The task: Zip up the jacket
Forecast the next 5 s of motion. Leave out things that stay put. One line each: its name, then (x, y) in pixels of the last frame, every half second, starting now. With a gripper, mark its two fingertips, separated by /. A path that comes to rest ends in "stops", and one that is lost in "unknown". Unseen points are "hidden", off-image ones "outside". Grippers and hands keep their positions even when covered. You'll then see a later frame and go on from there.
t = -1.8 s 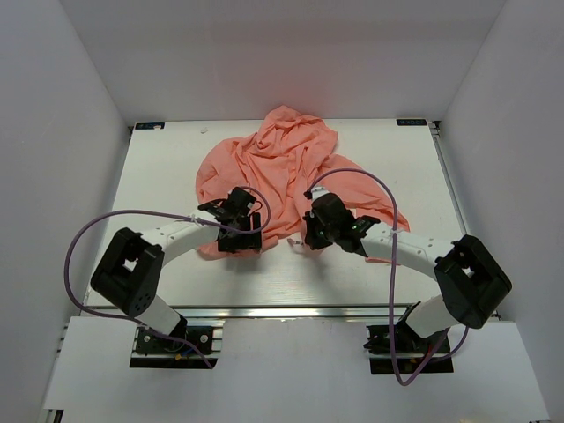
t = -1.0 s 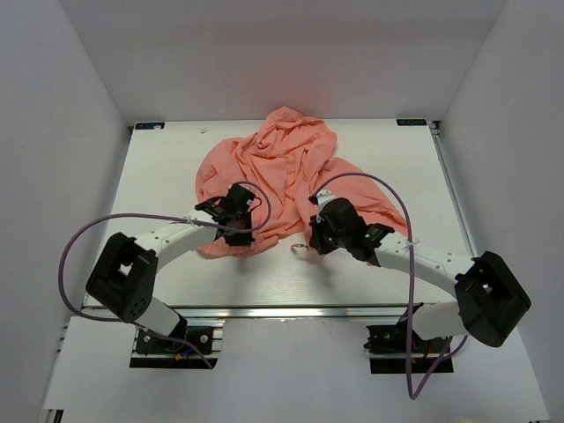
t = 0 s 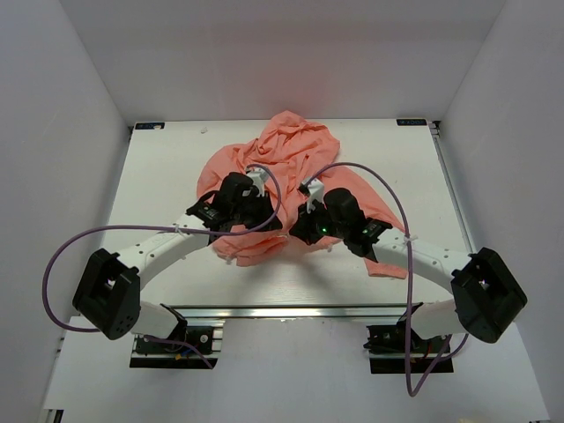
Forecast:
robot's left gripper: (281, 225)/(282, 225) (281, 238)/(282, 238) (277, 228)/(278, 228) (278, 216)/(279, 217) (277, 215)/(277, 215) (277, 216)/(278, 216) (278, 217)/(278, 217) (277, 216)/(278, 216) (277, 216)/(278, 216) (279, 218)/(279, 218) (280, 224)/(281, 224)
robot's right gripper: (290, 231)/(290, 231) (291, 215)/(291, 215) (298, 230)/(298, 230) (291, 227)/(291, 227) (290, 224)/(290, 224) (291, 220)/(291, 220) (290, 218)/(290, 218) stops

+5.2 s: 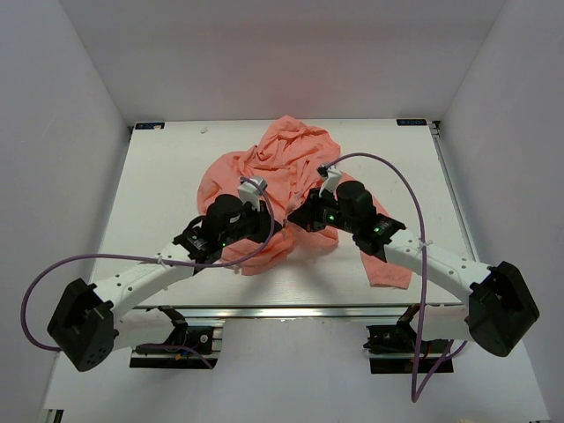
robot's left gripper: (280, 225)/(281, 225) (281, 234)/(282, 234) (281, 242)/(282, 242) (279, 246)/(280, 247) (278, 248)/(279, 249) (262, 249)/(283, 255) (269, 245)/(285, 247) (279, 241)/(288, 244) (283, 242)/(283, 243) (279, 245)/(279, 245) (279, 248)/(279, 248)
robot's right gripper: (288, 216)/(288, 216) (290, 220)/(290, 220) (288, 225)/(288, 225) (284, 235)/(287, 233) (283, 234)/(283, 234) (283, 233)/(283, 233) (285, 234)/(285, 234) (285, 234)/(285, 234) (285, 232)/(285, 232) (287, 229)/(288, 229) (294, 242)/(312, 234)

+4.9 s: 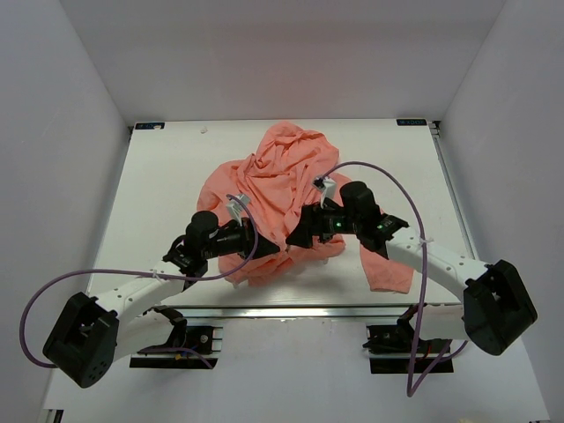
robot's left gripper: (279, 248)/(279, 248) (279, 248)/(279, 248) (279, 247)/(279, 247) (278, 250)/(278, 250) (277, 251)/(277, 251) (275, 253)/(275, 253) (272, 258)/(272, 258) (267, 257)/(276, 259) (263, 262)/(277, 261) (270, 258)/(279, 256) (274, 251)/(284, 248)
robot's right gripper: (286, 239)/(302, 232) (294, 260)/(315, 246) (281, 278)/(298, 267) (280, 268)/(289, 264) (281, 265)/(281, 265) (280, 263)/(280, 263) (291, 265)/(291, 265) (290, 269)/(290, 269) (280, 264)/(280, 264) stops

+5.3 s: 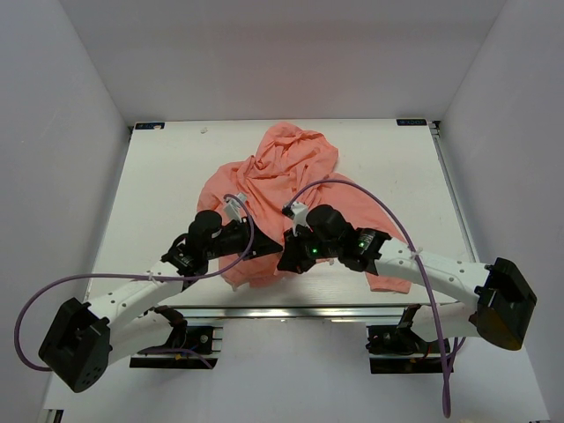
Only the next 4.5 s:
robot's left gripper: (279, 248)/(282, 247) (279, 247)/(281, 246) (277, 251)/(280, 251) (276, 252)/(281, 252) (278, 252)/(278, 252) (269, 266)/(269, 266) (260, 289)/(260, 289) (261, 270)/(261, 270) (228, 233)/(255, 225) (171, 183)/(196, 166)
robot's right gripper: (277, 266)/(277, 266) (280, 265)/(280, 265) (284, 261)/(284, 261) (283, 256)/(283, 256) (286, 250)/(286, 250) (294, 218)/(294, 218) (315, 141)/(315, 141) (322, 129)/(322, 129) (338, 113)/(365, 113) (382, 184)/(412, 192)

